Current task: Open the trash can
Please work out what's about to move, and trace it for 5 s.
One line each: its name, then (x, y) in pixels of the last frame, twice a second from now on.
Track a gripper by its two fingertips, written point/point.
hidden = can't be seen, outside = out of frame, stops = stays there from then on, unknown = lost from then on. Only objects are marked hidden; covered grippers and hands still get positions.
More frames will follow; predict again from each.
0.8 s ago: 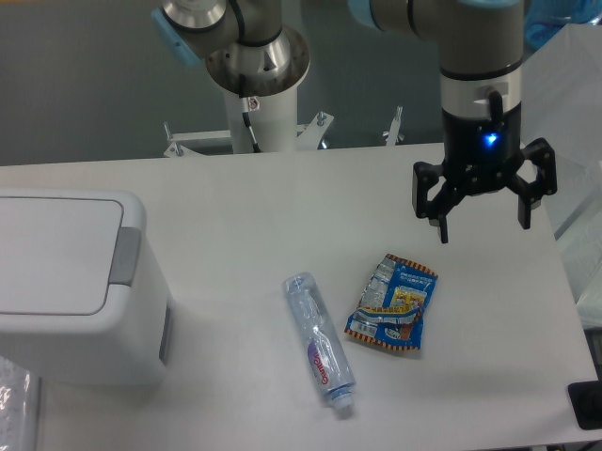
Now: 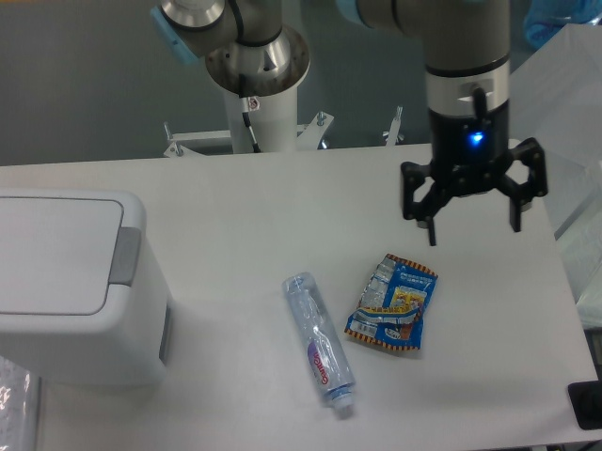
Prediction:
gripper: (496, 241)/(419, 254) (380, 235)/(308, 244) (297, 252)/(225, 265) (250, 259)/(175, 269) (221, 265)/(145, 272) (202, 271)/(126, 279) (194, 273)/(119, 280) (192, 276)/(117, 283) stops

